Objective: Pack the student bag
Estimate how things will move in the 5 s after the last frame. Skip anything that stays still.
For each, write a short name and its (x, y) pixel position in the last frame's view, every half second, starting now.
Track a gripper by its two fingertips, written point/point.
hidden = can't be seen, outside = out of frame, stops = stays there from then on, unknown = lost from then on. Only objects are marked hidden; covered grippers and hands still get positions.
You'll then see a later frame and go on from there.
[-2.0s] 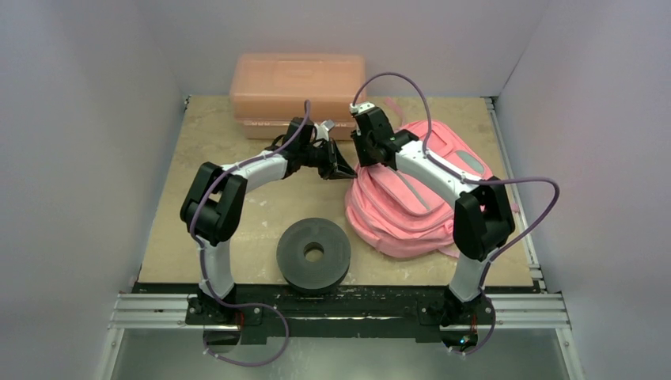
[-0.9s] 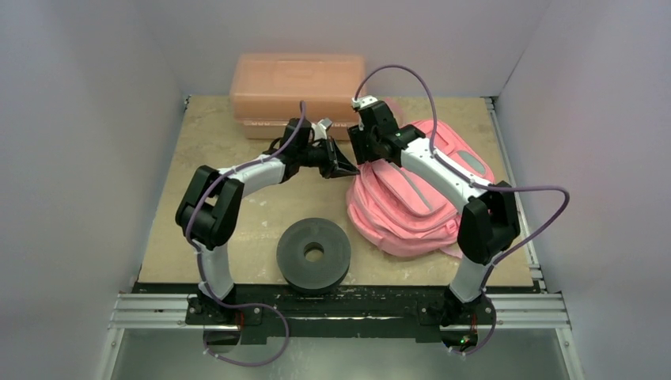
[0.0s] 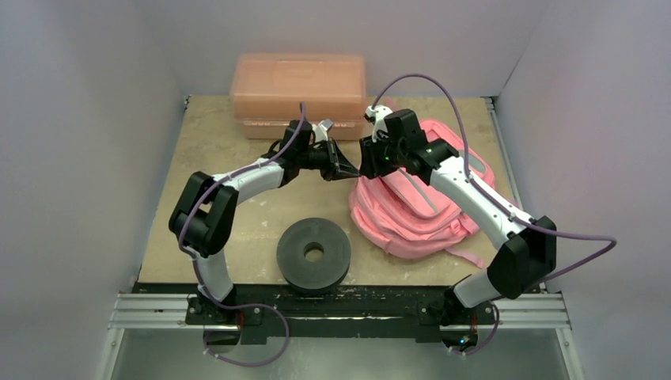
robot's left gripper: (361, 174)/(361, 174) (371, 177)/(371, 177) (363, 172)/(372, 165) (377, 169)/(384, 163) (390, 167)/(396, 163) (383, 179)/(388, 174) (376, 191)/(381, 187) (372, 199)/(379, 194) (362, 189)/(374, 182) (378, 183)/(378, 183) (390, 160)/(390, 160)
robot's right gripper: (362, 170)/(372, 165) (386, 168)/(400, 164) (392, 178)/(392, 177) (388, 179)/(388, 179) (387, 180)/(387, 180) (380, 178)/(390, 175) (388, 181)/(404, 179) (403, 188)/(422, 190) (382, 180)/(401, 178) (379, 179)/(395, 177) (372, 146)/(386, 142)

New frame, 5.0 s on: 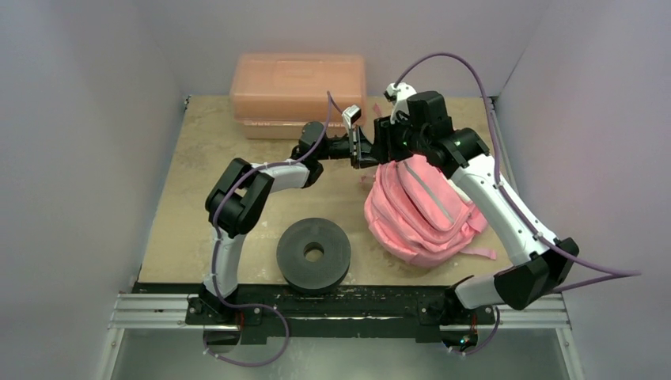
pink backpack: (426, 195) (425, 194) (425, 192) (422, 190) (421, 190) (420, 190) (419, 190) (419, 190) (417, 191) (413, 188) (412, 187)
robot's left gripper: (390, 158)/(390, 158) (391, 156)/(391, 156) (391, 159)/(391, 159) (386, 153)/(386, 153) (385, 154)/(385, 154) (385, 155)/(385, 155) (385, 155)/(385, 155) (384, 158)/(384, 158) (379, 157)/(379, 157) (364, 155)/(364, 155) (364, 155)/(364, 155)
robot's right gripper: (372, 152)/(387, 147) (380, 162)/(399, 153) (381, 168)/(390, 161) (385, 185)/(395, 178) (380, 157)/(399, 142) (376, 167)/(391, 150) (380, 163)/(391, 148) (384, 164)/(385, 163) (378, 166)/(379, 166) (365, 185)/(365, 185) (376, 199)/(380, 195)

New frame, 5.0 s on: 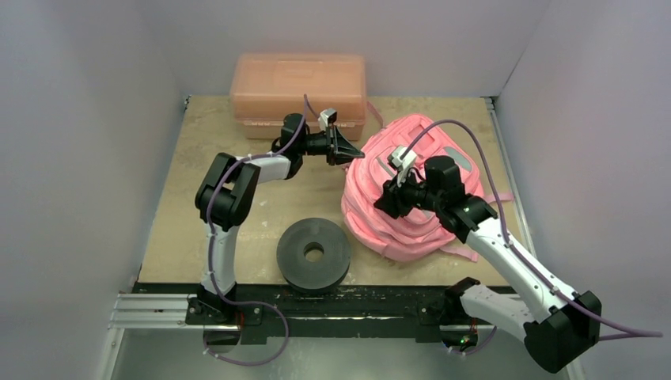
pink backpack: (412, 187) (406, 184) (410, 185) (415, 186) (416, 186) (409, 184) (402, 183) (402, 180) (400, 179) stops
robot's left gripper: (363, 154)/(363, 154) (359, 149)/(359, 149) (365, 152)/(365, 152) (369, 156)/(369, 156) (370, 156)/(370, 156) (360, 155)/(360, 155) (349, 153)/(349, 153) (346, 158)/(346, 158) (344, 159)/(344, 159) (339, 158)/(340, 155) (318, 153)/(330, 143)
robot's right gripper: (374, 203)/(381, 196) (370, 198)/(387, 205) (370, 188)/(377, 203) (381, 190)/(386, 202) (388, 194)/(390, 199) (389, 206)/(389, 206) (388, 209)/(388, 209) (412, 220)/(412, 219) (425, 212)/(425, 212) (419, 209)/(442, 189) (420, 177)/(453, 165)

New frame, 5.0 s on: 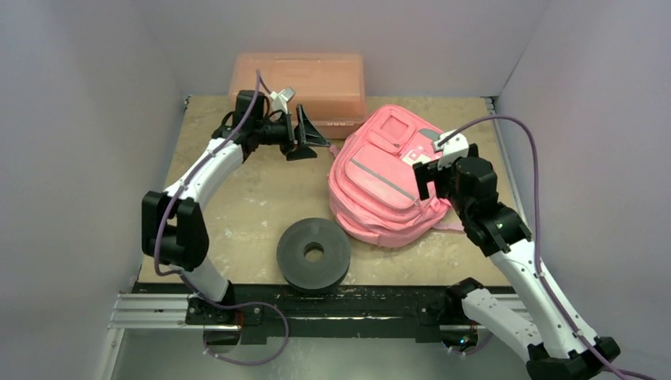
pink backpack: (396, 175) (396, 175) (396, 173) (399, 168) (409, 157) (410, 166) (421, 171) (423, 175) stops
robot's left gripper: (317, 154)/(329, 144) (308, 181)/(323, 174) (300, 182)/(315, 178) (297, 186)/(312, 183) (297, 187)/(311, 184) (300, 188)/(313, 184) (326, 189)/(336, 185) (364, 169)/(371, 163) (386, 171)/(393, 164) (372, 164)/(383, 162) (279, 123)/(299, 138)
robot's right gripper: (420, 174)/(454, 162) (381, 195)/(409, 175) (367, 242)/(381, 212) (374, 231)/(380, 220) (411, 174)/(412, 174) (446, 83)/(448, 83) (469, 122)/(470, 122) (445, 141)/(470, 143) (430, 139)/(468, 138) (445, 140)/(483, 141) (498, 111)/(541, 120)

